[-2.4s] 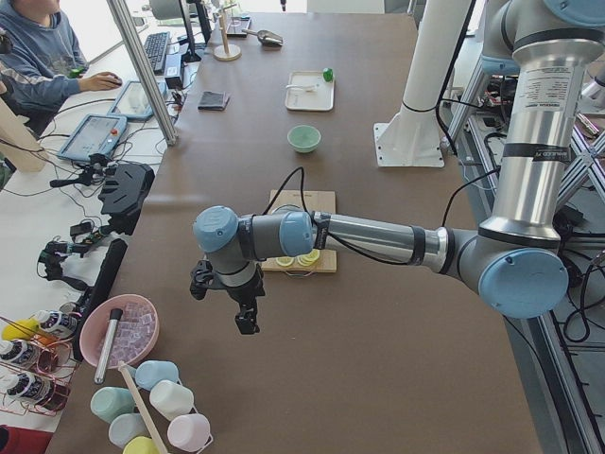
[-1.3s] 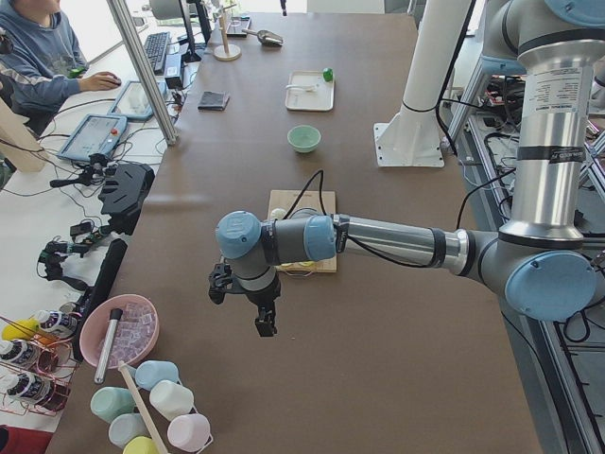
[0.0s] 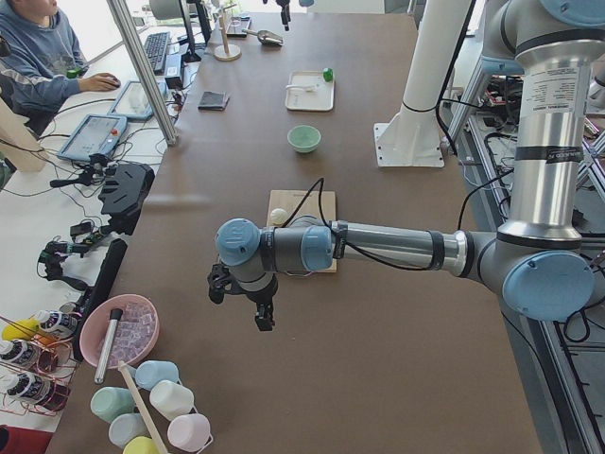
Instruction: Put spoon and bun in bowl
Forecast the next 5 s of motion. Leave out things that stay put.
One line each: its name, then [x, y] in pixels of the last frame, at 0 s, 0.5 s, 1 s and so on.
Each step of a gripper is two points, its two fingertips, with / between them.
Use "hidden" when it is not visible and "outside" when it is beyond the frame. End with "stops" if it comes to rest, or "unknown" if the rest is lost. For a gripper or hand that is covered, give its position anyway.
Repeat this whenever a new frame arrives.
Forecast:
white spoon: [302, 88] [302, 88] [302, 88] [302, 88] [302, 88] [302, 88] [302, 88] [306, 94] [311, 101] [315, 108] [317, 115]
robot's left gripper: [271, 323]/[272, 290] [265, 291]/[266, 262] [261, 261]/[263, 236] [259, 249]/[260, 224] [259, 248]/[260, 224] [259, 248]/[260, 224] [263, 242]/[263, 218] [280, 224]/[279, 203] [284, 223]/[284, 205] [283, 220]/[284, 209] [284, 217]/[284, 213]
robot's right gripper: [287, 32]/[288, 24] [284, 50]/[287, 42] [287, 69]/[291, 60] [293, 82]/[295, 73] [296, 90]/[298, 81] [298, 92]/[299, 86] [298, 90]/[298, 88] [296, 93]/[296, 92] [303, 104]/[304, 102] [307, 110]/[309, 108] [308, 115]/[310, 113]

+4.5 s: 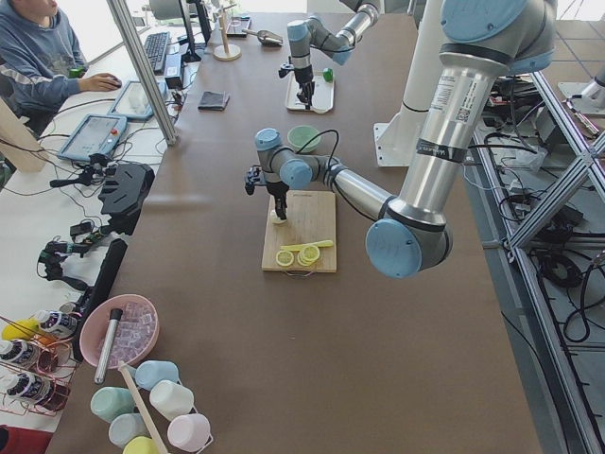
white spoon: [316, 109] [317, 115] [319, 121] [314, 124] [310, 127] [305, 131] [301, 135] stops
white bun: [279, 216] [279, 215] [279, 215] [280, 209] [288, 188] [298, 166] [308, 143] [311, 135] [309, 137] stops
robot's left gripper: [283, 220]/[284, 209] [284, 216]/[284, 213] [284, 216]/[284, 214] [284, 213]/[284, 211] [288, 191]/[288, 189] [296, 168]/[296, 166] [307, 145]/[306, 144] [317, 134]/[316, 133] [320, 132]/[319, 131] [323, 143]/[316, 129] [299, 169]/[298, 153]
robot's right gripper: [307, 110]/[309, 108] [308, 115]/[310, 113] [309, 120]/[311, 119] [305, 122]/[308, 121] [301, 122]/[303, 121] [296, 125]/[299, 125] [281, 114]/[296, 111] [272, 90]/[288, 87] [269, 79]/[285, 75] [270, 71]/[283, 66] [273, 60]/[282, 53]

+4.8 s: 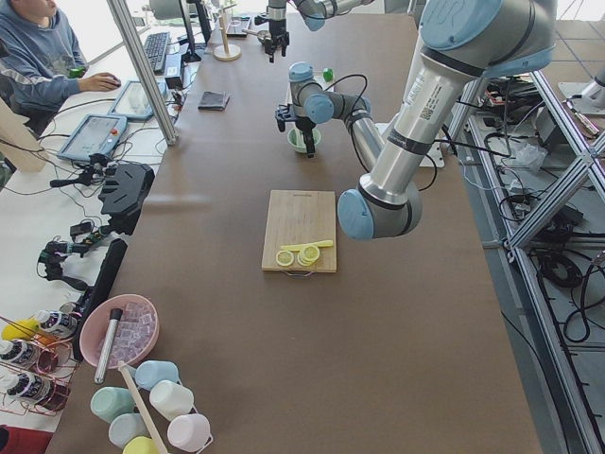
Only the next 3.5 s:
robot's left gripper: [311, 158]/[307, 142] [280, 191]/[284, 173] [256, 237]/[266, 216] [244, 269]/[253, 244] [242, 277]/[253, 252] [241, 277]/[252, 252] [241, 273]/[250, 247] [239, 269]/[248, 243]
robot's right gripper: [271, 64]/[282, 58] [276, 50]/[280, 41] [281, 33]/[282, 23] [287, 23]/[288, 14] [287, 19]/[288, 11] stops

